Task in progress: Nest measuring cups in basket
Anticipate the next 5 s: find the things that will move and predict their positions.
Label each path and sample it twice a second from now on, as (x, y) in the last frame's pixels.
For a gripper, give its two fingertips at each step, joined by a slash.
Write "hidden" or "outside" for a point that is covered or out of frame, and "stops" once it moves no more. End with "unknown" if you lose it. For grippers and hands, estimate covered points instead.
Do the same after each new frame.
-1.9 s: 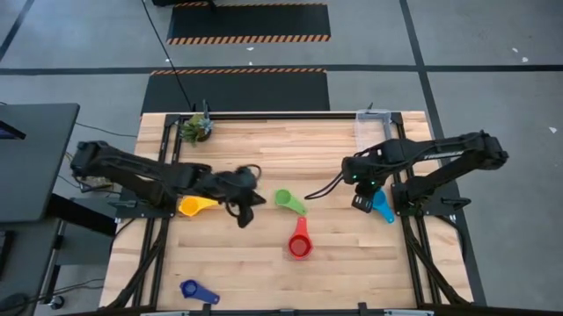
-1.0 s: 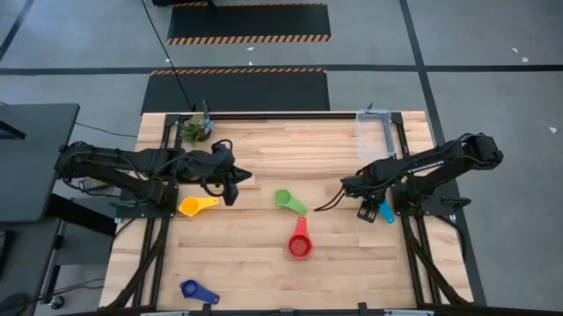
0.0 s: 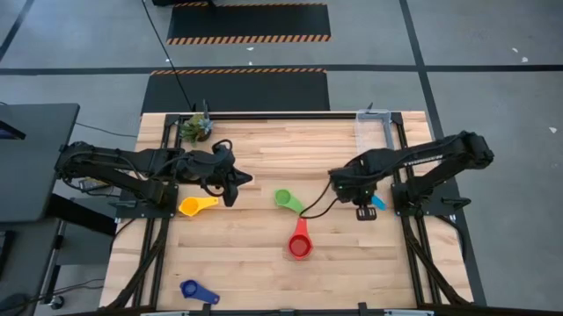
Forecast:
light blue measuring cup: (370, 197) hidden hidden (298, 238) stops
robot's left gripper: (252, 178)/(252, 178) (247, 189)/(247, 189) (219, 177)/(219, 177) (221, 177)/(221, 178) (221, 177)/(221, 177) (221, 177)/(221, 177) (221, 177)/(221, 177) (221, 177)/(221, 177) (221, 177)/(221, 177) (225, 180)/(226, 180) (236, 212)/(236, 212)
robot's right gripper: (357, 205)/(357, 205) (325, 211)/(324, 210) (318, 226)/(318, 226) (309, 238)/(308, 238) (306, 242)/(305, 242) (311, 251)/(308, 251) (307, 244)/(304, 245) (305, 240)/(302, 240) (305, 235)/(301, 235) (313, 185)/(313, 185) (337, 166)/(337, 166)

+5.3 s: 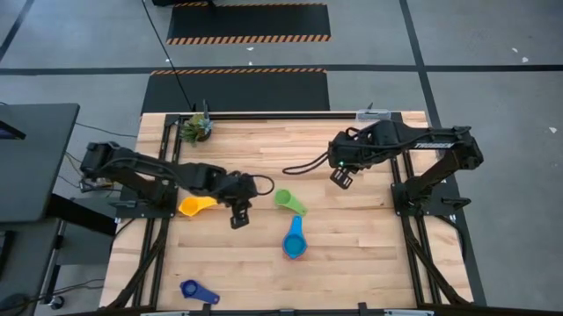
yellow measuring cup: (195, 205) (195, 205) (195, 205) (195, 205) (194, 205) (201, 205) (214, 205) (245, 219) (275, 234) (293, 241) (291, 239)
robot's left gripper: (251, 206)/(251, 206) (252, 194)/(253, 197) (204, 201)/(211, 207) (199, 203)/(206, 208) (192, 210)/(199, 215) (190, 212)/(193, 214) (220, 213)/(221, 214) (259, 223)/(259, 223) (304, 244)/(305, 244) (298, 244)/(298, 244) (298, 244)/(299, 244)
robot's right gripper: (346, 162)/(346, 162) (346, 162)/(346, 162) (346, 160)/(346, 160) (345, 161)/(346, 161) (345, 164)/(345, 164) (344, 165)/(344, 164) (345, 152)/(345, 152) (371, 136)/(371, 136) (384, 125)/(384, 125) stops

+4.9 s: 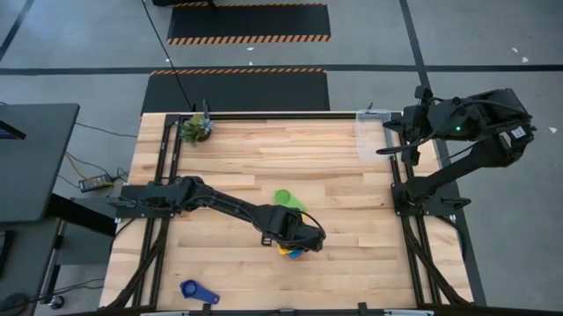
yellow measuring cup: (290, 239) (295, 239) (299, 240) (304, 241) stops
robot's left gripper: (297, 244)/(299, 244) (306, 253)/(307, 253) (309, 250)/(310, 250) (310, 248)/(311, 248) (310, 247)/(317, 250) (312, 233)/(317, 236) (272, 218)/(273, 219) (251, 216)/(251, 217) (241, 213)/(241, 213) (254, 240)/(254, 240) (268, 250)/(268, 251)
robot's right gripper: (383, 126)/(384, 126) (383, 128)/(383, 128) (382, 129)/(382, 129) (382, 129)/(382, 129) (382, 129)/(382, 129) (382, 140)/(382, 140) (371, 185)/(371, 185) (355, 205)/(355, 205) (351, 211)/(351, 211) (340, 236)/(340, 236) (329, 253)/(329, 253)

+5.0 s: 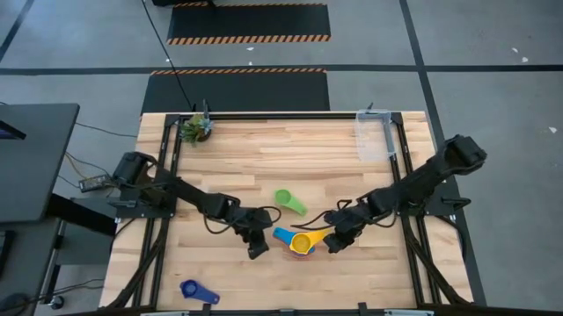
light blue measuring cup: (296, 241) (297, 241) (298, 240) (300, 239) (301, 239) (302, 240) (304, 239) (307, 239) stops
red measuring cup: (296, 242) (297, 242) (298, 241) (300, 240) (301, 240) (302, 240) (304, 240) (307, 240) stops
green measuring cup: (289, 201) (289, 201) (289, 201) (290, 201) (290, 201) (291, 200) (294, 199) (298, 197) (301, 196) stops
robot's left gripper: (268, 250)/(268, 251) (272, 243)/(272, 243) (276, 233)/(276, 233) (283, 221)/(283, 221) (277, 229)/(278, 229) (279, 234)/(279, 234) (301, 225)/(301, 225) (299, 219)/(299, 219) (286, 202)/(287, 202) (286, 198)/(286, 198) (286, 198)/(286, 198)
robot's right gripper: (329, 253)/(329, 253) (322, 248)/(322, 248) (317, 237)/(317, 237) (314, 226)/(314, 226) (314, 226)/(314, 226) (314, 224)/(314, 224) (315, 224)/(315, 224) (311, 220)/(311, 220) (303, 202)/(303, 201) (301, 187)/(303, 181) (297, 192)/(299, 186)

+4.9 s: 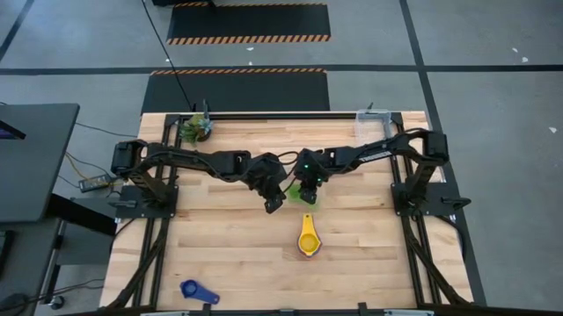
green measuring cup: (302, 195) (304, 194) (317, 190) (321, 212) (318, 229) (318, 236) (313, 238) stops
robot's left gripper: (286, 198)/(286, 198) (285, 198)/(285, 198) (283, 195)/(283, 195) (265, 186)/(265, 186) (251, 179)/(251, 179) (242, 183)/(242, 183) (242, 183)/(242, 183) (242, 183)/(242, 183) (222, 203)/(222, 203) (194, 232)/(194, 233) (180, 249)/(183, 255)
robot's right gripper: (298, 192)/(300, 185) (295, 194)/(295, 192) (308, 190)/(308, 190) (314, 216)/(313, 216) (310, 236)/(309, 235) (311, 244)/(310, 244) (308, 246)/(305, 245) (300, 241)/(297, 239) (300, 201)/(299, 200) (304, 177)/(304, 176) (305, 173)/(305, 173)

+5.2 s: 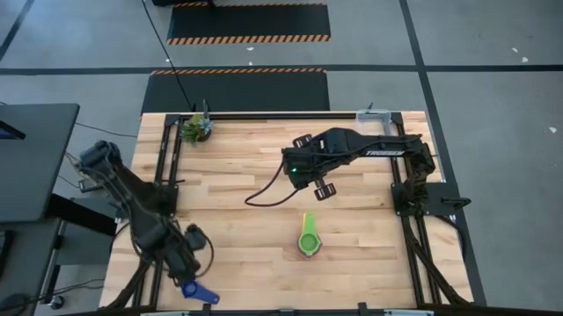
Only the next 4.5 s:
dark blue measuring cup: (198, 291) (198, 291) (198, 291) (198, 291) (209, 283) (236, 262) (264, 240) (282, 232) (294, 233) (306, 233)
robot's left gripper: (182, 257)/(184, 264) (188, 278)/(188, 286) (190, 276)/(189, 284) (194, 282)/(193, 290) (192, 285)/(192, 286) (207, 275)/(207, 275) (249, 253)/(249, 254) (278, 226)/(278, 226) (289, 236)/(289, 236) (301, 239)/(302, 239)
robot's right gripper: (306, 172)/(306, 172) (308, 170)/(308, 170) (307, 170)/(307, 170) (307, 168)/(307, 168) (308, 164)/(308, 164) (323, 145)/(323, 144) (356, 114)/(356, 113) (384, 106)/(384, 106) (373, 152)/(373, 152) (366, 173)/(366, 173)

